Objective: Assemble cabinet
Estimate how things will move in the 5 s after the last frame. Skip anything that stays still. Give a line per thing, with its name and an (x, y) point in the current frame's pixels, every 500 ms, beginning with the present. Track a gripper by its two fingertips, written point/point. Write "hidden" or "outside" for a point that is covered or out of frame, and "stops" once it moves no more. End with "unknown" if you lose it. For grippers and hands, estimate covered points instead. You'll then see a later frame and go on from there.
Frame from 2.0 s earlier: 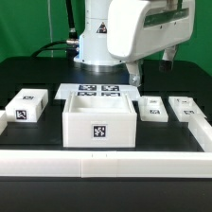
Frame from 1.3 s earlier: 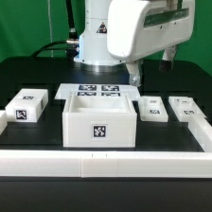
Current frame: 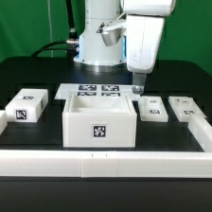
white cabinet body: (100, 119) (100, 119) (100, 119) (100, 119) (100, 119) (100, 119) (100, 119) (99, 120) (99, 121) (102, 123) (117, 130)
gripper: (138, 91)/(138, 78) (128, 92)/(129, 78) (118, 94)/(113, 79) (115, 98)/(111, 83) (113, 103)/(110, 88) (113, 109)/(110, 92) (112, 111)/(110, 96) (111, 104)/(111, 102) (111, 103)/(111, 102) (113, 107)/(113, 106) (136, 114)/(135, 113)

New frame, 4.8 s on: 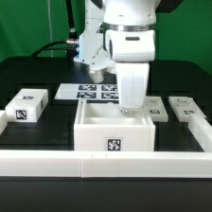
white cabinet body: (114, 130) (122, 131) (154, 135) (166, 135) (170, 135) stops
gripper: (125, 113)/(125, 112) (135, 114)/(135, 114) (161, 120)/(160, 119) (176, 119)/(176, 118) (179, 127)/(172, 111) (180, 125)/(171, 106) (187, 98)/(180, 84) (188, 96)/(183, 82) (193, 98)/(187, 86) (190, 107)/(185, 93) (187, 111)/(183, 97)

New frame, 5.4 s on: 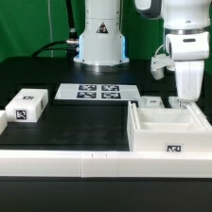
white cabinet door with handle: (186, 109) (187, 108) (186, 99) (181, 96) (176, 95) (171, 94) stops
gripper: (185, 108)/(183, 101) (185, 105)/(184, 104) (184, 99)/(184, 98) (171, 86)/(170, 84) (169, 87)/(169, 86) stops

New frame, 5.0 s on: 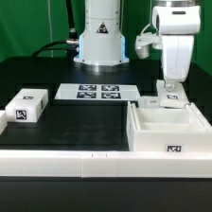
white cabinet door with handle: (172, 94) (170, 94) (171, 94) (171, 94) (170, 94) (171, 95) (171, 97) (176, 105) (177, 108) (179, 114) (181, 119)
gripper: (169, 89)/(169, 88) (168, 88)/(168, 87) (169, 88)/(169, 87) (169, 88)/(168, 86) (168, 88)/(168, 87) (168, 91)/(168, 90) (169, 92)/(168, 90) (173, 100)/(172, 99) (173, 101)/(172, 100) (176, 109)/(175, 108) (177, 114)/(176, 113)

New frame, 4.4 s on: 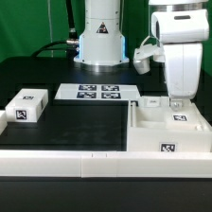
white cabinet door with handle: (179, 114) (180, 118) (181, 121) stops
gripper: (175, 107)/(175, 106) (177, 114)/(176, 112) (177, 115)/(176, 113) (179, 123)/(173, 106) (182, 110)/(175, 94) (179, 92)/(173, 79) (177, 92)/(171, 81) (168, 92)/(162, 82) (166, 96)/(161, 86) (162, 102)/(158, 90) (154, 109)/(152, 96)

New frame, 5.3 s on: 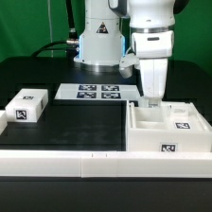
white cabinet door with handle: (153, 109) (153, 108) (153, 108) (154, 97) (148, 90) (144, 90) (142, 92) (143, 94) (142, 94) (142, 96) (142, 97)
gripper: (153, 110)/(152, 97) (152, 104)/(152, 103) (153, 104)/(153, 103) (153, 90)/(153, 89) (146, 83)/(146, 82) (145, 87)/(145, 86) (143, 88)/(143, 87) (144, 90)/(144, 89) (144, 90)/(144, 89) (141, 88)/(142, 87) (143, 92)/(143, 91)

